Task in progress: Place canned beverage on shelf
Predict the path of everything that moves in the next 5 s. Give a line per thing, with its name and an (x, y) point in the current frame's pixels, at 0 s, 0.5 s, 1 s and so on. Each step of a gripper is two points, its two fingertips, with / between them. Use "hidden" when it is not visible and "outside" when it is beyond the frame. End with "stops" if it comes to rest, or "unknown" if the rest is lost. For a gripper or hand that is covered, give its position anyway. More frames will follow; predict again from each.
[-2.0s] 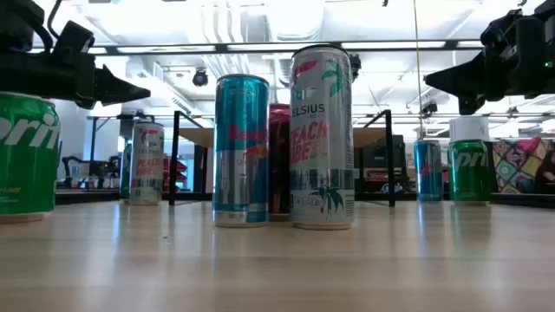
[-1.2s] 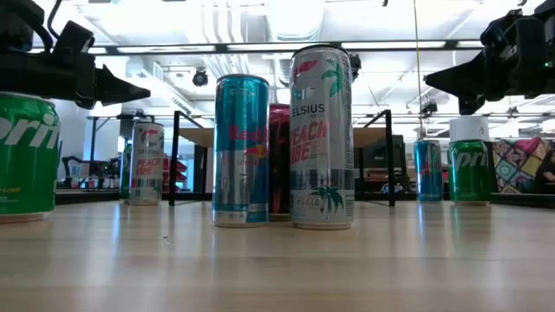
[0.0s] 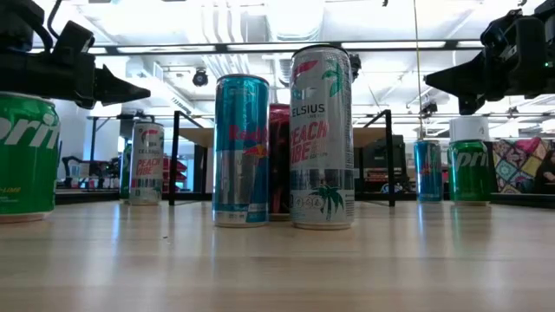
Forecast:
robot's left gripper: (149, 94)/(149, 94) (149, 94)/(149, 94) (149, 93)/(149, 93) (150, 99)/(150, 99) (160, 88)/(164, 85) (174, 94)/(178, 93) (175, 105)/(180, 100) (175, 112)/(179, 107) (176, 122)/(180, 117) (175, 127)/(180, 123) (173, 139)/(179, 136)
robot's right gripper: (425, 95)/(425, 95) (425, 95)/(425, 95) (423, 84)/(423, 85) (420, 89)/(420, 89) (423, 135)/(426, 142) (411, 128)/(417, 139) (427, 84)/(444, 90) (444, 106)/(464, 106) (456, 133)/(476, 134) (454, 151)/(472, 151) (458, 156)/(472, 155)

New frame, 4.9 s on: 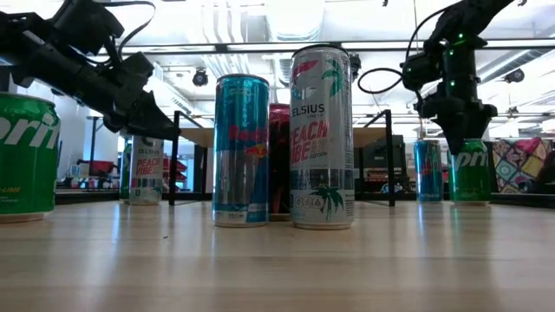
green Sprite can: (469, 172) (467, 164) (468, 162) (472, 156) (465, 142) (443, 117) (417, 91) (372, 89) (356, 104) (353, 108) (351, 110)
robot's left gripper: (174, 138)/(179, 135) (174, 138)/(180, 135) (176, 137)/(182, 133) (177, 133)/(184, 129) (180, 127)/(188, 122) (180, 132)/(188, 128) (182, 144)/(190, 141) (190, 145)/(197, 144) (190, 145)/(197, 144) (190, 144)/(197, 144) (186, 151)/(194, 150)
robot's right gripper: (458, 158)/(472, 157) (462, 140)/(477, 140) (459, 144)/(472, 144) (462, 141)/(474, 141) (477, 125)/(490, 127) (448, 89)/(463, 92) (412, 73)/(426, 78) (364, 69)/(377, 74) (350, 90)/(360, 94) (346, 96)/(357, 99) (346, 90)/(357, 93)

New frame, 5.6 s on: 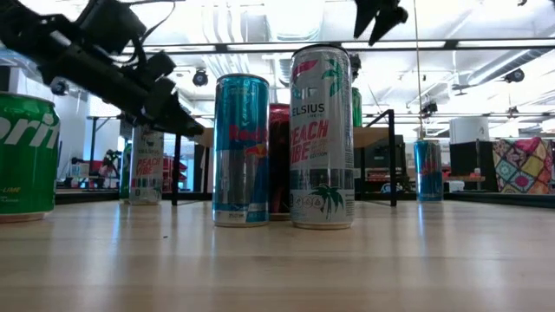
white Celsius Peach Vibe can: (147, 163) (147, 163) (147, 163) (147, 163) (149, 163) (150, 163) (152, 163) (156, 163) (156, 163) (158, 163) (161, 163)
robot's left gripper: (194, 133)/(201, 132) (189, 120)/(195, 121) (146, 88)/(156, 90) (129, 118)/(146, 117) (127, 137)/(146, 137) (129, 150)/(147, 149) (127, 146)/(145, 145) (132, 147)/(149, 144) (134, 139)/(151, 138) (118, 156)/(139, 153) (130, 158)/(146, 157)
robot's right gripper: (357, 36)/(371, 44) (389, 44)/(399, 55) (381, 61)/(387, 71) (376, 61)/(381, 69) (375, 67)/(381, 73) stops

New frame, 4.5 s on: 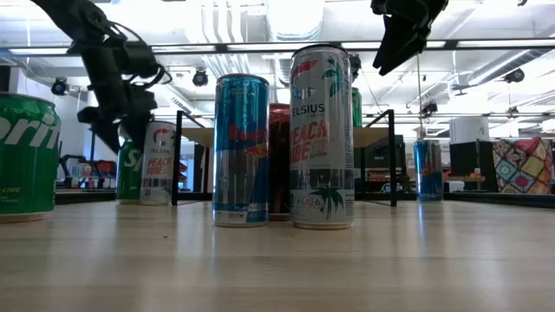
green Sprite can: (133, 172) (134, 172) (134, 160) (153, 112) (176, 82) (221, 76) (271, 62) hidden hidden hidden (352, 96)
robot's left gripper: (118, 156)/(139, 153) (130, 158)/(146, 157) (134, 139)/(147, 138) (147, 96)/(157, 92) (171, 68)/(174, 61) (223, 63)/(218, 53) (281, 49)/(275, 35) (307, 54)/(304, 39) (313, 55)/(311, 37) (292, 40)/(290, 20) (253, 29)/(249, 11)
robot's right gripper: (375, 68)/(381, 75) (373, 66)/(379, 74) (372, 66)/(379, 74) (346, 53)/(350, 66) (328, 10)/(326, 34) (318, 18)/(316, 40) (315, 24)/(316, 44) (303, 55)/(309, 71) (302, 60)/(308, 73) (321, 80)/(328, 90) (343, 82)/(349, 91)

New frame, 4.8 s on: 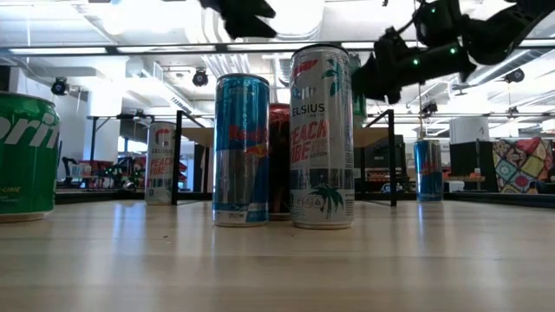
green Sprite can: (350, 94) (356, 101) stops
green Sprite can: (24, 157) (24, 157) (24, 157) (24, 157) (18, 157) (12, 156) (12, 151) (21, 139) (122, 90) (206, 63) (254, 67)
robot's left gripper: (273, 32)/(271, 14) (225, 35)/(220, 16) (210, 47)/(200, 29) (172, 75)/(163, 56) (118, 78)/(91, 55) (63, 124)/(33, 100) (23, 151)/outside (42, 137)/(6, 127) (137, 77)/(115, 66) (220, 62)/(205, 55) (261, 69)/(250, 63)
robot's right gripper: (341, 81)/(348, 91) (347, 93)/(354, 101) (348, 90)/(356, 101) (358, 52)/(362, 69) (371, 42)/(372, 61) (370, 46)/(371, 65) (367, 55)/(367, 74) (367, 54)/(367, 72) (365, 42)/(360, 63) (365, 47)/(360, 67) (362, 77)/(358, 96)

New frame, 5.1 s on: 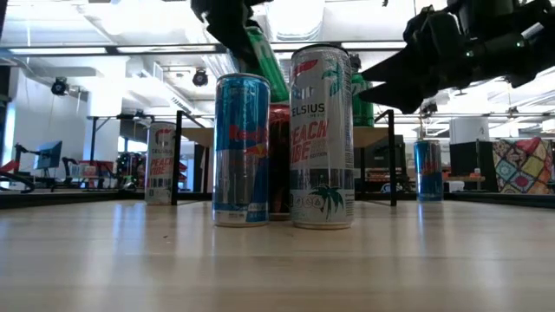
green Sprite can: (263, 69) (268, 76) (271, 72) (278, 67) (297, 63) (322, 36) (316, 39) (307, 61) (306, 67) (306, 66) (321, 67)
robot's left gripper: (265, 71)/(255, 64) (276, 78)/(269, 71) (279, 77)/(271, 69) (285, 72)/(277, 59) (278, 44)/(272, 26) (297, 30)/(297, 12) (323, 51)/(326, 34) (310, 71)/(315, 60) (310, 76)/(314, 66) (311, 79)/(315, 70) (308, 80)/(313, 70)
robot's right gripper: (360, 78)/(356, 97) (322, 65)/(324, 84) (282, 82)/(290, 94) (271, 85)/(277, 97) (289, 72)/(293, 86) (308, 47)/(309, 64) (303, 48)/(304, 62) (313, 60)/(318, 76) (316, 28)/(316, 51) (293, 45)/(298, 61) (306, 49)/(311, 63)

